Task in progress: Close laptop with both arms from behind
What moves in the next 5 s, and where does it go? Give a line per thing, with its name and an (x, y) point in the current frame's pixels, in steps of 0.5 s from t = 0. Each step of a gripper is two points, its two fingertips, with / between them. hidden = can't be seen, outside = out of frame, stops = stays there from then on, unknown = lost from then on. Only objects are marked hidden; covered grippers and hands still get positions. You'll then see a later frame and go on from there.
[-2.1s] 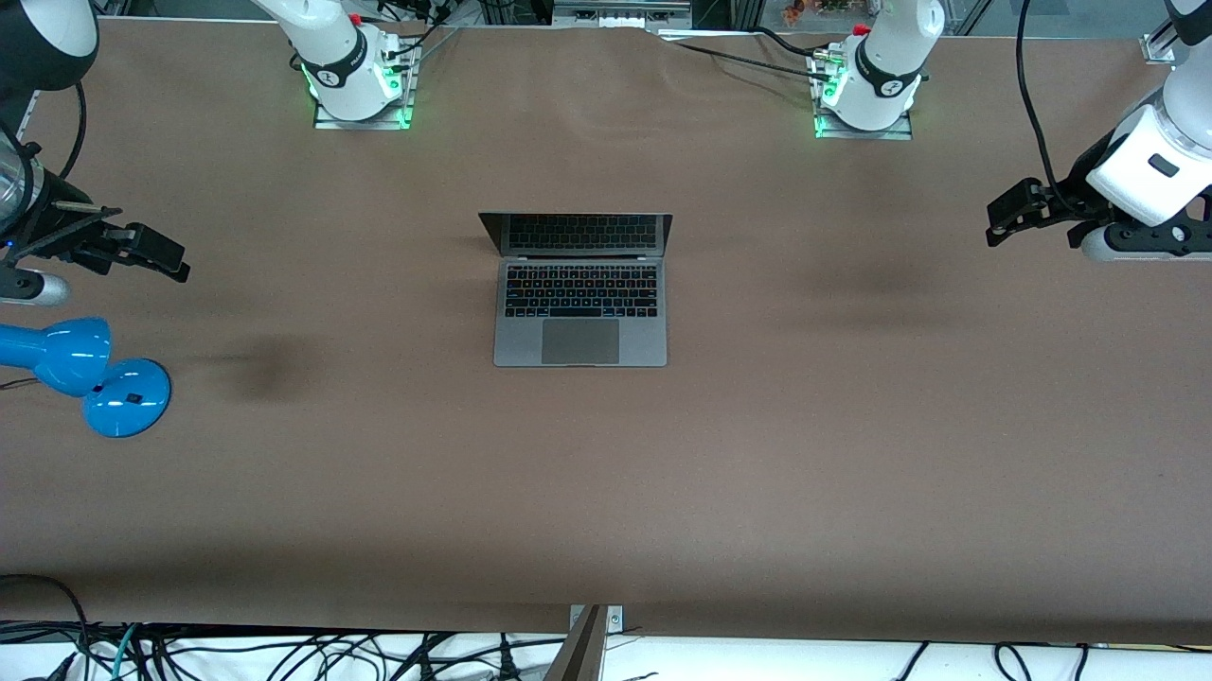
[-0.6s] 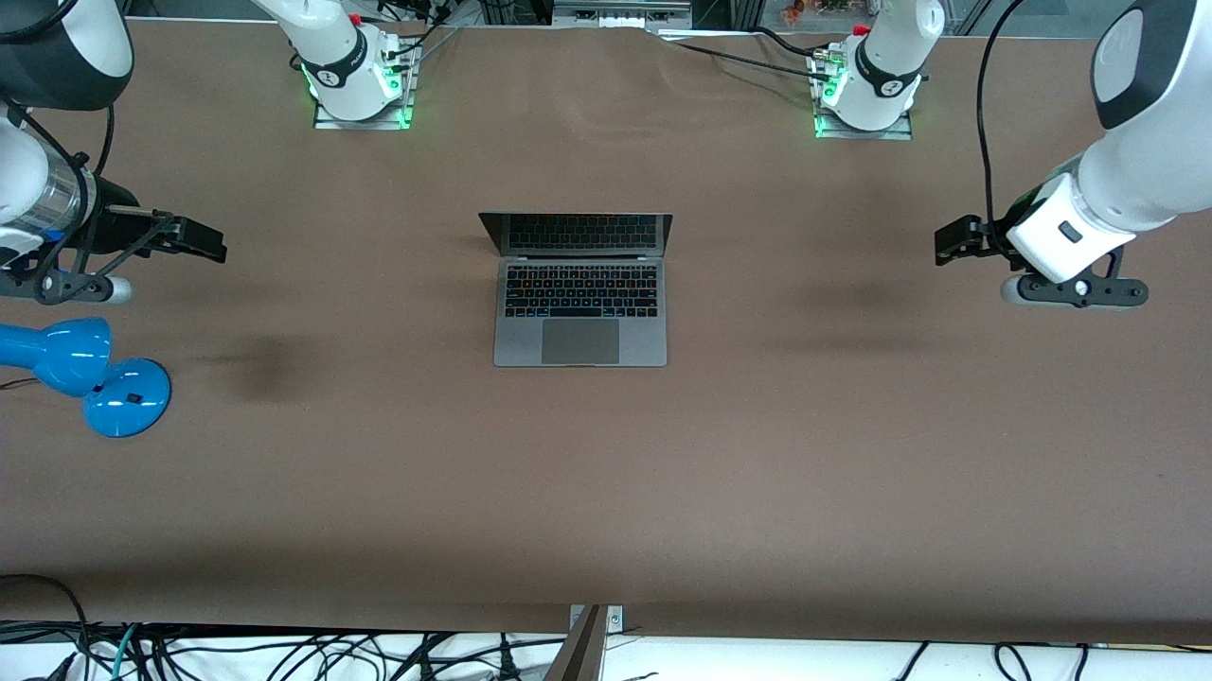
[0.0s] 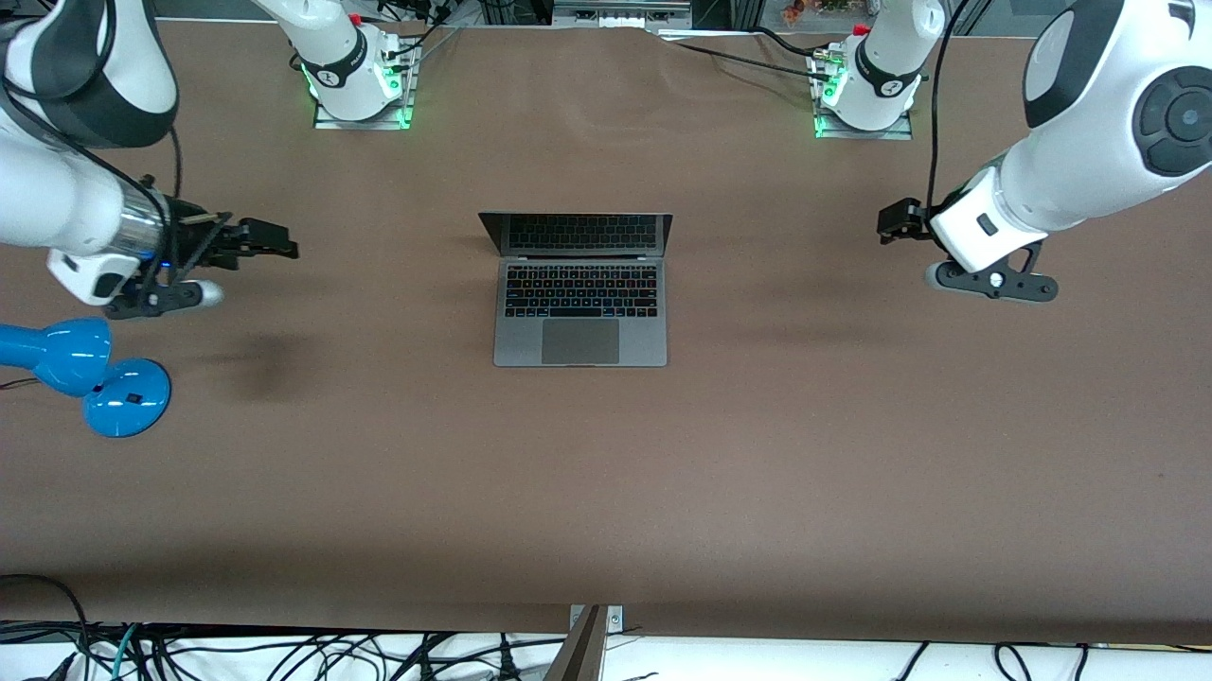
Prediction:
robot's left gripper: (884, 236)/(952, 246) (795, 192)/(862, 200) (730, 180)/(792, 179) (682, 173)/(732, 166) (674, 168)/(681, 166) (656, 177)/(657, 177) (646, 189)/(646, 189) (643, 194)/(644, 194) (644, 214)/(644, 214) (645, 228)/(646, 228) (644, 244)/(645, 244)
robot's right gripper: (241, 263)/(297, 252) (353, 251)/(394, 239) (437, 218)/(449, 218) (480, 194)/(485, 194) (483, 181)/(488, 181) (488, 183)/(493, 183) (494, 202)/(498, 202) (492, 215)/(497, 215) (492, 228)/(497, 228) (494, 244)/(499, 243) (491, 258)/(496, 258)

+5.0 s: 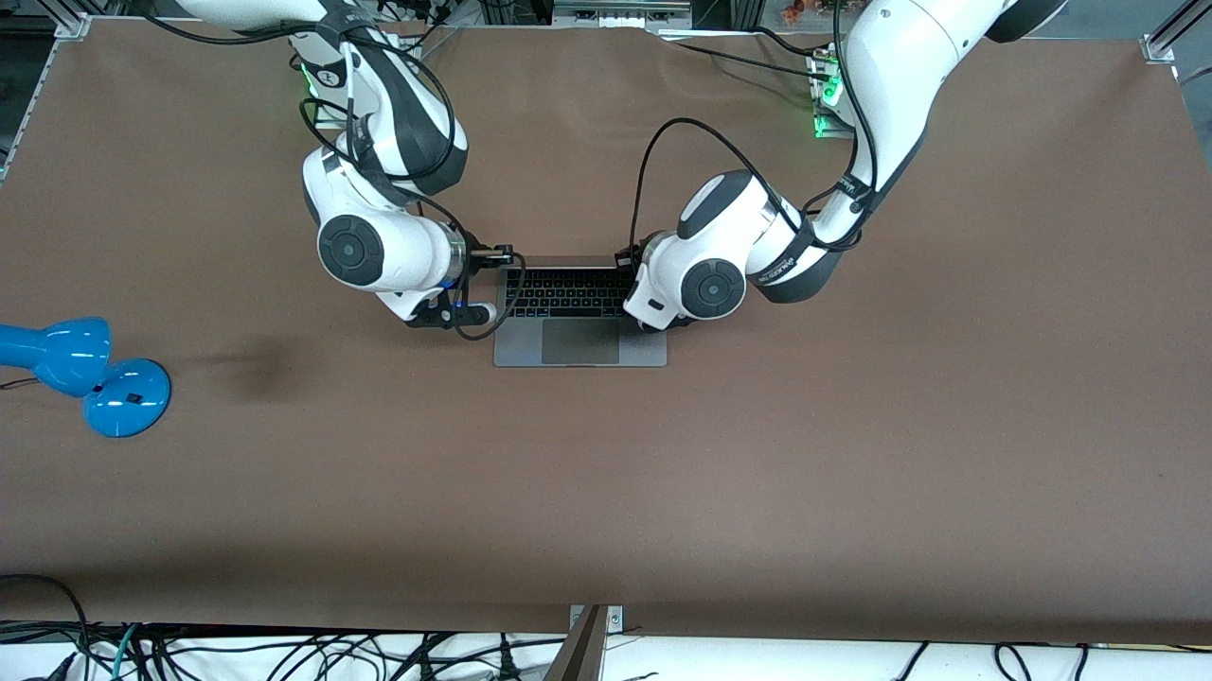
robot's left gripper: (644, 244)/(645, 244) (647, 262)/(648, 262) (645, 270)/(645, 270) (643, 281)/(643, 280) (640, 289)/(640, 289) (639, 294)/(639, 294) (636, 297)/(637, 297) (634, 299)/(634, 299) (634, 300)/(634, 299) (633, 300)/(636, 299) (624, 314)/(659, 304)
robot's right gripper: (491, 258)/(496, 258) (494, 276)/(498, 276) (496, 293)/(500, 293) (492, 304)/(496, 304) (493, 321)/(498, 320) (497, 335)/(501, 335) (495, 342)/(500, 342) (499, 348)/(503, 347) (504, 353)/(508, 353) stops

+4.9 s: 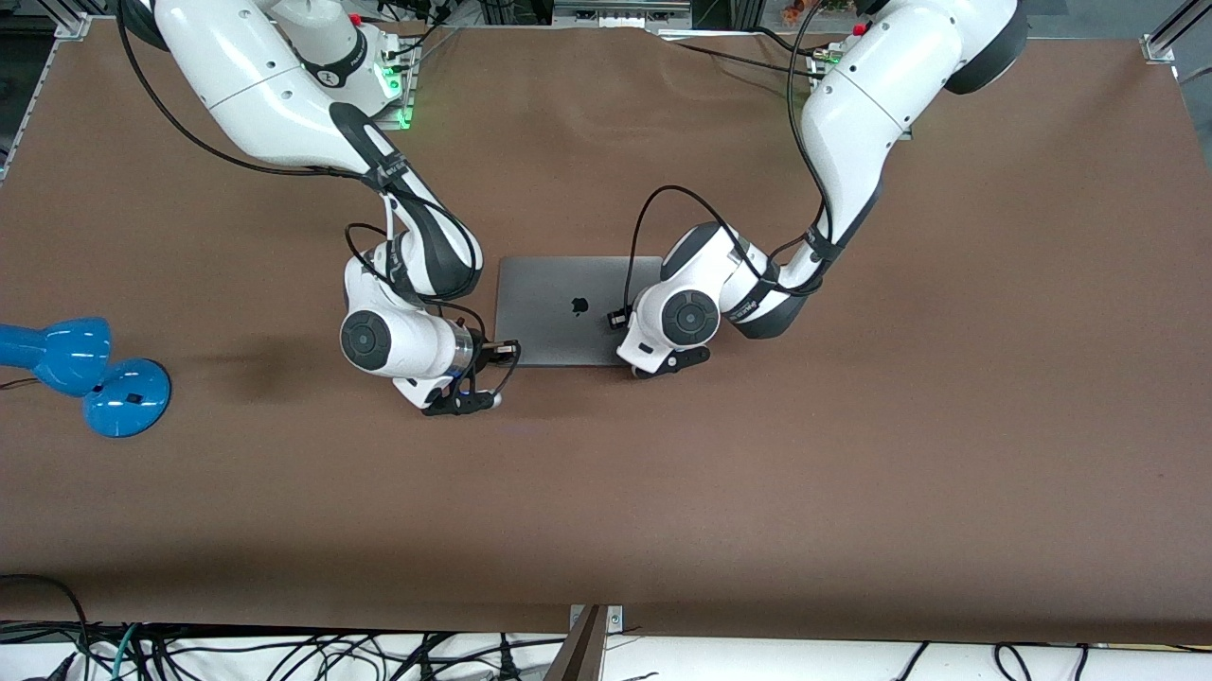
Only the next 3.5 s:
robot's left gripper: (626, 312)/(656, 304) (631, 324)/(679, 311) (670, 314)/(725, 303) (768, 283)/(832, 276) (856, 246)/(929, 243) (962, 232)/(1042, 229) (983, 219)/(1061, 226) (982, 216)/(1060, 226)
robot's right gripper: (504, 357)/(509, 357) (439, 329)/(463, 325) (301, 291)/(364, 284) (183, 256)/(255, 258) (99, 235)/(174, 239) (91, 239)/(165, 245) (86, 249)/(161, 254) (112, 250)/(188, 251)

